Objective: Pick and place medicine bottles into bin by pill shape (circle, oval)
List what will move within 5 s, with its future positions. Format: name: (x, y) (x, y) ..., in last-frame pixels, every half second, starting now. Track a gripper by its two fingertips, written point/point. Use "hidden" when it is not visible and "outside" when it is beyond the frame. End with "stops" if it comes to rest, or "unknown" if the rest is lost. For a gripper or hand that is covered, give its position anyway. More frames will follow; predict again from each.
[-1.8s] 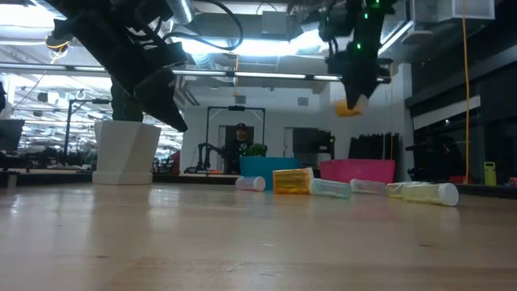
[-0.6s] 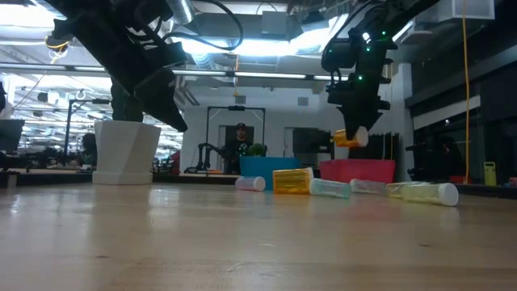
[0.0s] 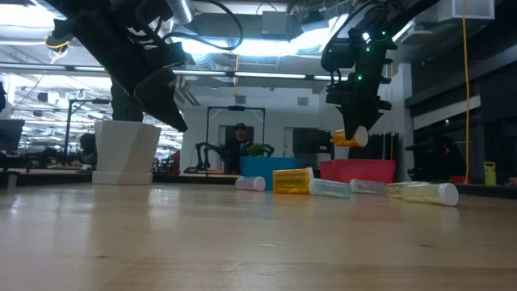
large orange pill bottle: (293, 181) (293, 181) (293, 181) (293, 181) (293, 181) (293, 181) (297, 182) (304, 167) (311, 143) (317, 112) (333, 123)
teal pill bottle: (330, 188) (330, 188) (330, 188) (330, 188) (330, 188) (330, 188) (336, 189) (344, 189) (353, 190) (358, 190) (358, 190)
robot's right gripper: (348, 139)/(359, 139) (349, 140)/(359, 138) (358, 152)/(369, 149) (324, 128)/(336, 138) (293, 131)/(292, 138) (284, 153)/(284, 155) (295, 176)/(293, 175) (300, 191)/(298, 188) (318, 184)/(313, 182) (314, 120)/(317, 119) (332, 133)/(338, 132)

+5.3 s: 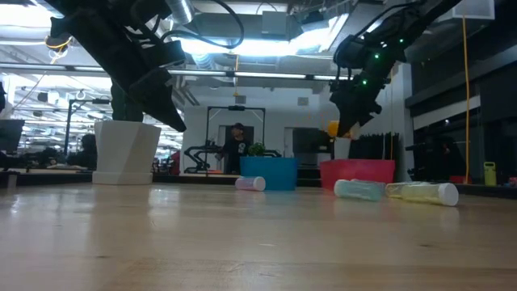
large orange pill bottle: (343, 130) (349, 152) hidden hidden hidden hidden hidden hidden hidden hidden hidden
yellow pill bottle: (430, 194) (430, 194) (430, 194) (430, 194) (430, 194) (430, 194) (428, 194) (430, 193) (429, 193) (381, 154) (334, 114)
yellow pill bottle: (409, 191) (409, 191) (409, 191) (409, 191) (409, 191) (409, 191) (409, 191) (394, 191) stops
robot's left gripper: (184, 130)/(184, 130) (184, 130)/(184, 130) (184, 130)/(184, 130) (184, 130)/(184, 130) (183, 130)/(184, 131) (183, 130)/(184, 130) (184, 130)/(184, 130) (207, 117)/(207, 117) (226, 131)/(227, 132) (229, 136)/(230, 136) (224, 138)/(225, 139)
robot's right gripper: (339, 136)/(346, 136) (346, 139)/(356, 138) (347, 140)/(358, 142) (372, 112)/(380, 118) (421, 116)/(423, 119) (474, 191)/(475, 192) (423, 173)/(430, 184) (420, 198)/(431, 203) (423, 201)/(433, 204) (428, 199)/(431, 200) (331, 101)/(335, 103)

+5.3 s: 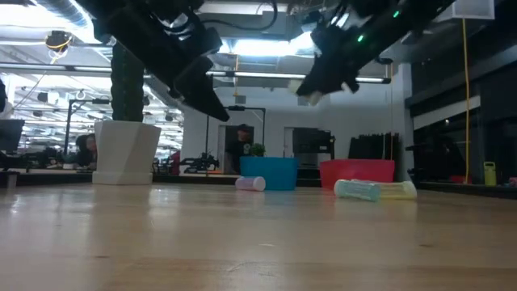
yellow pill bottle: (305, 91) (289, 106) (273, 121) hidden hidden hidden hidden hidden hidden hidden hidden
robot's left gripper: (227, 120)/(227, 120) (227, 117)/(228, 118) (227, 117)/(228, 118) (227, 118)/(228, 118) (226, 118)/(227, 119) (230, 115)/(231, 115) (250, 88)/(251, 87) (314, 97)/(315, 97) (336, 112)/(337, 112) (266, 152)/(270, 156) (198, 147)/(197, 153)
robot's right gripper: (298, 95)/(302, 98) (271, 124)/(275, 127) (264, 125)/(269, 127) (265, 125)/(273, 128) (299, 113)/(307, 117) (396, 112)/(402, 115) (409, 136)/(413, 141) stops

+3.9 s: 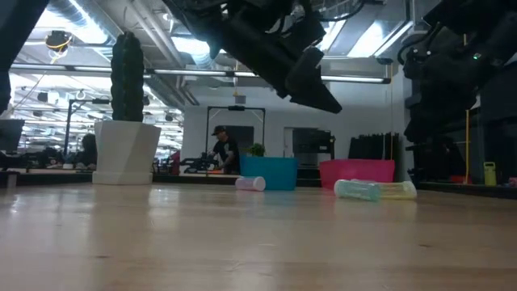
purple pill bottle: (250, 184) (250, 184) (250, 184) (250, 184) (250, 184) (250, 184) (250, 184) (249, 184) (246, 184) (245, 184) (284, 142)
robot's left gripper: (337, 110)/(338, 110) (282, 147)/(285, 150) (203, 148)/(203, 153) (219, 160)/(217, 164) (250, 146)/(248, 151) (254, 164)/(248, 171) (253, 170)/(247, 178) (250, 179)/(245, 186) (249, 188)/(247, 194) (243, 197)/(242, 199) (282, 156)/(283, 156)

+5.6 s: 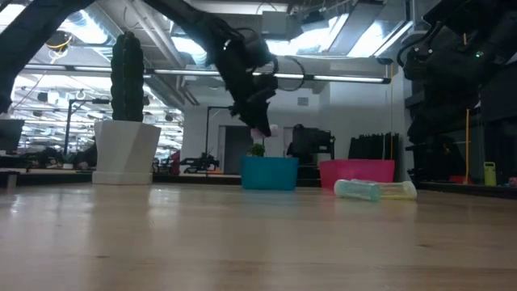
robot's left gripper: (268, 134)/(270, 134) (269, 140)/(274, 139) (262, 139)/(267, 136) (206, 126)/(207, 122) (187, 88)/(187, 83) (155, 77)/(153, 71) (133, 85)/(129, 78) (153, 61)/(153, 50) (164, 90)/(165, 82) (163, 105)/(163, 98) (160, 115)/(159, 110)
robot's right gripper: (410, 136)/(412, 142) (409, 136)/(411, 142) (411, 137)/(412, 142) (408, 158)/(401, 160) (402, 183)/(395, 180) (402, 199)/(398, 194) (396, 198)/(396, 195) (390, 195)/(390, 193) stops

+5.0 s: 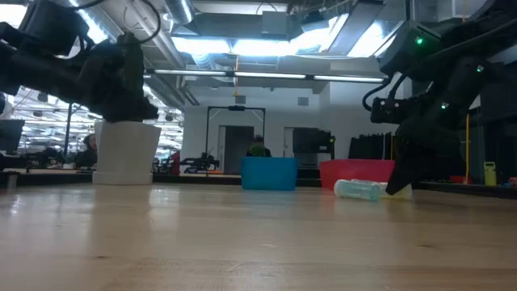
yellow pill bottle: (389, 191) (350, 151) (316, 118) (301, 111) hidden hidden hidden hidden hidden hidden hidden
robot's left gripper: (160, 115)/(159, 110) (155, 126)/(154, 121) (155, 126)/(154, 122) (155, 126)/(154, 122) (153, 127)/(149, 122) (152, 129)/(148, 124) (148, 129)/(141, 122) stops
robot's right gripper: (387, 194)/(388, 192) (388, 193)/(389, 192) (308, 109)/(311, 110) (293, 121)/(297, 123) (267, 141)/(271, 141) (265, 146)/(273, 144) (286, 124)/(295, 124) (336, 140)/(339, 142) (355, 178)/(361, 176) (353, 180)/(360, 180) (356, 180)/(364, 179)

